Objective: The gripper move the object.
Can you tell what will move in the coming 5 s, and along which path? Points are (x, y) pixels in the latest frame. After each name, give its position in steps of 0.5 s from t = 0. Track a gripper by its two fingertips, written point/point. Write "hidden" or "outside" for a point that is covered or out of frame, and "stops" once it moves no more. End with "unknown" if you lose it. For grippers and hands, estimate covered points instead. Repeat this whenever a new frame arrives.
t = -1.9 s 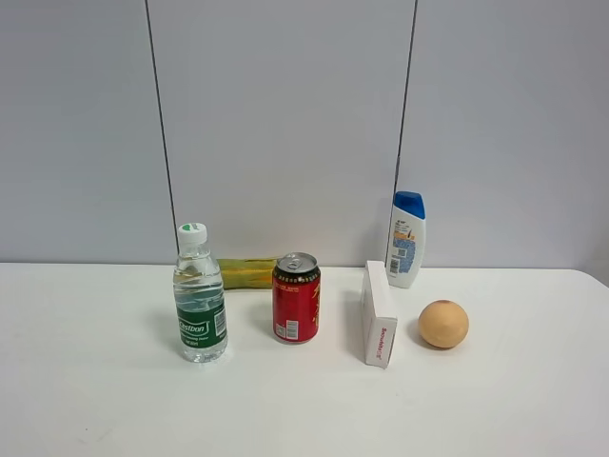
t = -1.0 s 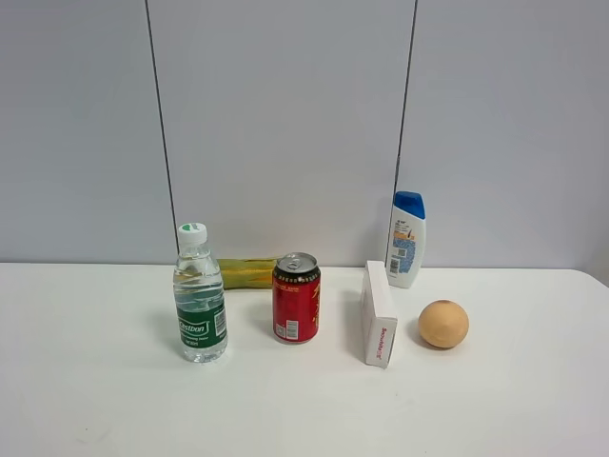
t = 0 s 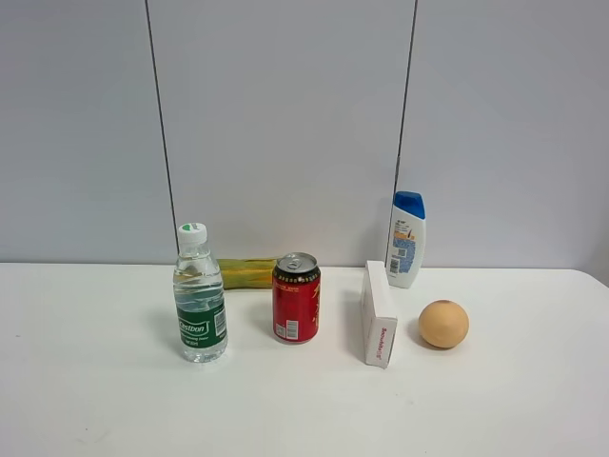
black robot gripper: outside outside outside outside (456, 221)/(471, 205) (442, 223)/(455, 207) (420, 227)/(429, 211) (389, 245)/(399, 231) stops

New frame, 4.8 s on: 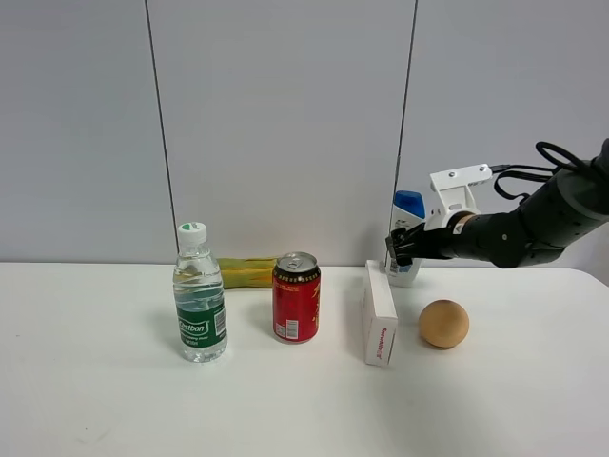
white shampoo bottle with blue cap: (406, 240) (408, 240) (409, 239) (410, 239) (411, 215) (398, 156) (326, 115) (235, 143) (244, 210) (273, 250) (275, 280)
black robot gripper: (388, 246)/(400, 234) (386, 249)/(399, 236) (383, 252)/(399, 237) (382, 254)/(399, 238) (381, 227)/(399, 211) (366, 163)/(387, 146) (289, 119)/(316, 101) (178, 135)/(217, 125) (181, 199)/(218, 195) (227, 270)/(255, 232) (250, 335)/(254, 287)

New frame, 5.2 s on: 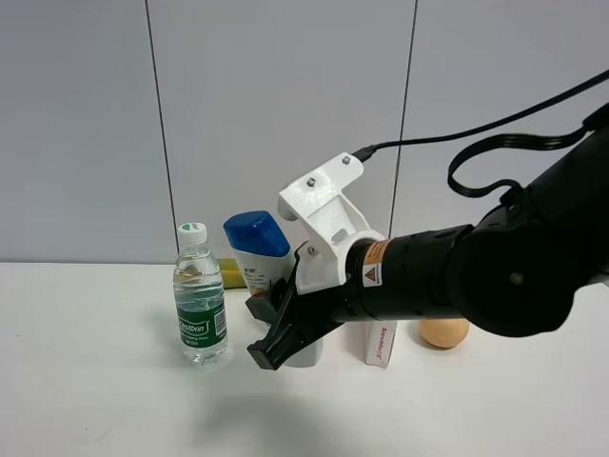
white shampoo bottle with blue cap: (276, 289) (268, 312) (268, 333) (268, 335) (279, 337) (290, 337) stops
black robot gripper: (257, 356)/(253, 305) (248, 380)/(245, 327) (247, 402)/(245, 348) (246, 404)/(245, 348) (245, 399)/(241, 347) (246, 395)/(237, 351) (249, 387)/(236, 348) (252, 343)/(234, 307) outside outside outside

